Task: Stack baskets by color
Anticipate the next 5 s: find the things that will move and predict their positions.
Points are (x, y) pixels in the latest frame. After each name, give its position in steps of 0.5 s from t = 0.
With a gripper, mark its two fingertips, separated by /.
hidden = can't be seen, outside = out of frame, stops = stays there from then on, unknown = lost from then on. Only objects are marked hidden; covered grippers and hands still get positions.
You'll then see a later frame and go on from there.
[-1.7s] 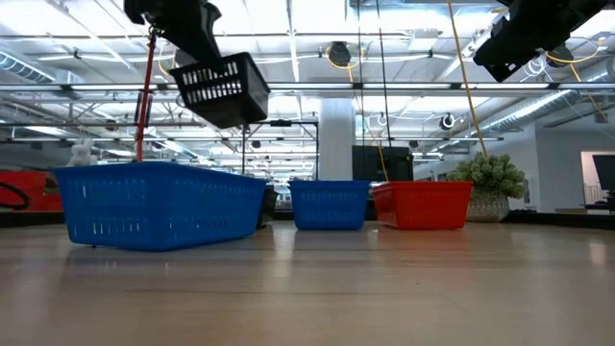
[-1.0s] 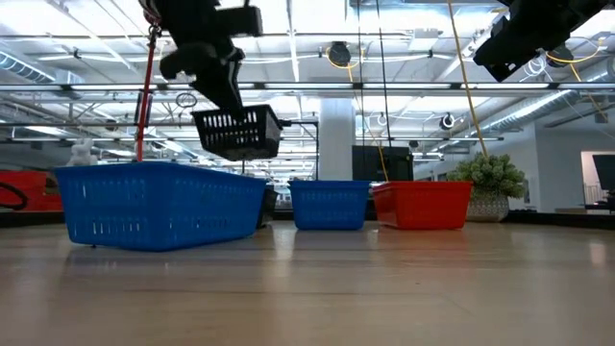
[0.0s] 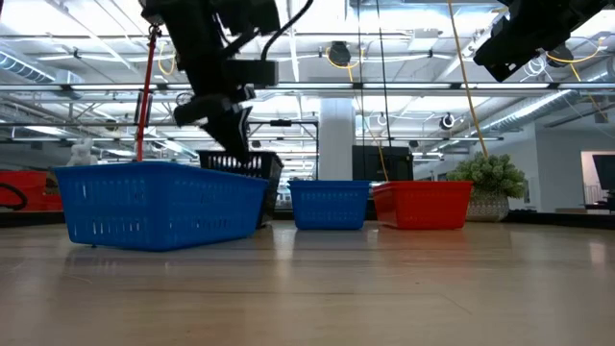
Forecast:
black plastic basket: (241, 175) (238, 194) (236, 204) stops
blue plastic basket: (161, 206) (161, 206) (161, 206) (161, 206) (161, 206) (161, 206) (177, 182) (222, 109) (255, 53) (258, 54) (263, 53)
robot's left gripper: (247, 163)/(247, 164) (242, 179)/(239, 185) (243, 141)/(238, 145) (174, 91)/(146, 85) (145, 111)/(99, 105) (115, 186)/(77, 199) (117, 195)/(114, 196) (196, 57)/(195, 57) (235, 40)/(235, 40) (245, 29)/(245, 29) (252, 20)/(251, 20)
robot's right gripper: (478, 56)/(478, 56) (478, 56)/(478, 56) (478, 56)/(478, 56) (476, 59)/(476, 59) (457, 34)/(457, 34) (443, 5)/(443, 5) outside outside outside outside (292, 20)/(294, 23)

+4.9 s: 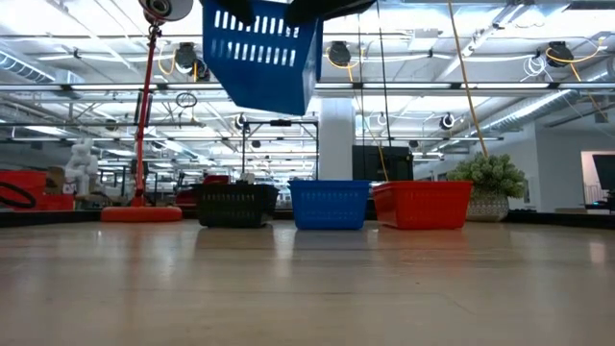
blue plastic basket: (262, 53) (264, 54) (266, 56) (294, 40) (302, 58) (312, 87) (317, 119) (322, 151) (323, 153) (325, 155) (327, 163)
robot's left gripper: (252, 21)/(252, 21) (256, 15)/(256, 15) outside outside outside outside outside outside (170, 10)/outside (188, 46)/(163, 39) (220, 76)/(195, 67)
robot's right gripper: (292, 20)/(294, 24) (296, 26)/(296, 26) (301, 27)/(301, 27) (330, 13)/(330, 13) (334, 34)/(334, 34) (338, 67)/(338, 67) (343, 120)/(343, 120) (345, 136)/(345, 135) stops

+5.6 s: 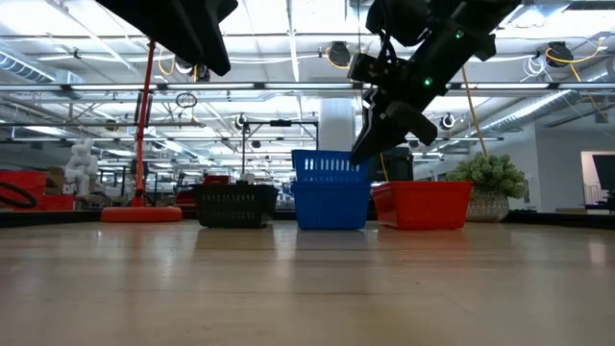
blue plastic basket: (332, 174) (332, 193) (332, 200) stops
black plastic basket: hidden hidden hidden hidden hidden hidden hidden hidden hidden (610, 192) (579, 198)
robot's left gripper: (228, 72)/(203, 62) (232, 73)/(208, 63) (236, 61)/(211, 47) outside outside outside outside (285, 0)/outside (284, 1)/outside (284, 1)/outside outside
robot's right gripper: (352, 157)/(352, 157) (352, 158)/(351, 155) (348, 137)/(347, 135) outside/(473, 25) outside outside outside outside outside outside outside

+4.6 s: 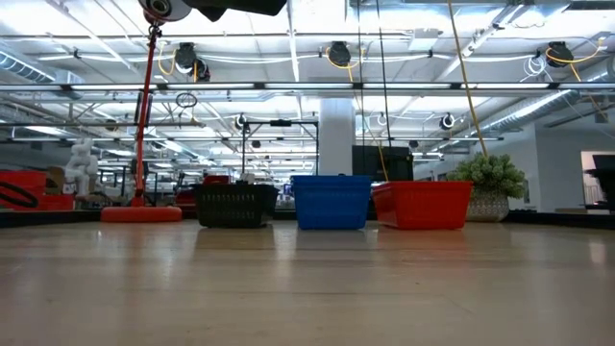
black plastic basket: (610, 192) (572, 199) (546, 174) (520, 149) (501, 144) (488, 151) (474, 159) (457, 156) (428, 119) (375, 75) (317, 75)
robot's left gripper: (284, 1)/outside outside outside (407, 51)/(424, 3) (400, 64)/(415, 17) (405, 71)/(417, 35) (450, 66)/(480, 20) (428, 131)/(443, 123) (413, 142)/(414, 142) (277, 1)/outside outside
robot's right gripper: outside outside outside (598, 55)/(592, 59) (589, 56)/(583, 61) (567, 61)/(562, 64) (489, 78)/(487, 80) (442, 70)/(440, 72) outside outside outside

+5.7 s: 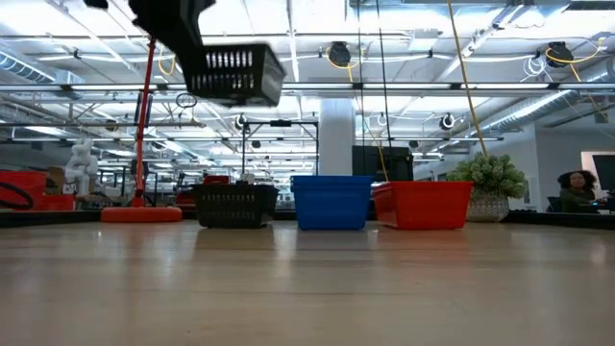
black plastic basket: (235, 75) (241, 121) (244, 147) (240, 166) (239, 176) (238, 186) (237, 187) (237, 193) (237, 201) stops
robot's left gripper: (206, 68)/(205, 68) (216, 123)/(216, 123) (221, 145)/(221, 145) (222, 162)/(221, 163) (220, 165)/(219, 166) (226, 161)/(221, 167) (233, 152)/(232, 153) (228, 167)/(228, 167) (229, 144)/(229, 145) (121, 73)/(108, 69) outside

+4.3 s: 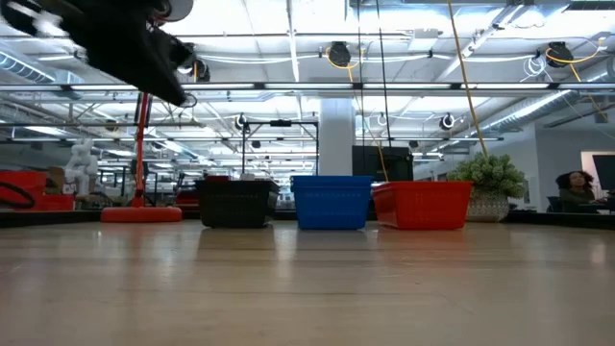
red plastic basket: hidden hidden hidden hidden hidden (135, 91) (314, 14) (337, 25) (339, 30) (338, 35) (340, 39)
robot's left gripper: (190, 107)/(189, 107) outside outside outside outside outside outside (291, 27)/(291, 28) (293, 29)/(293, 30) (298, 10)/(298, 11) (306, 1)/(305, 2)
robot's right gripper: outside outside outside outside outside outside outside outside outside outside/(351, 1) (351, 7)/(351, 7)

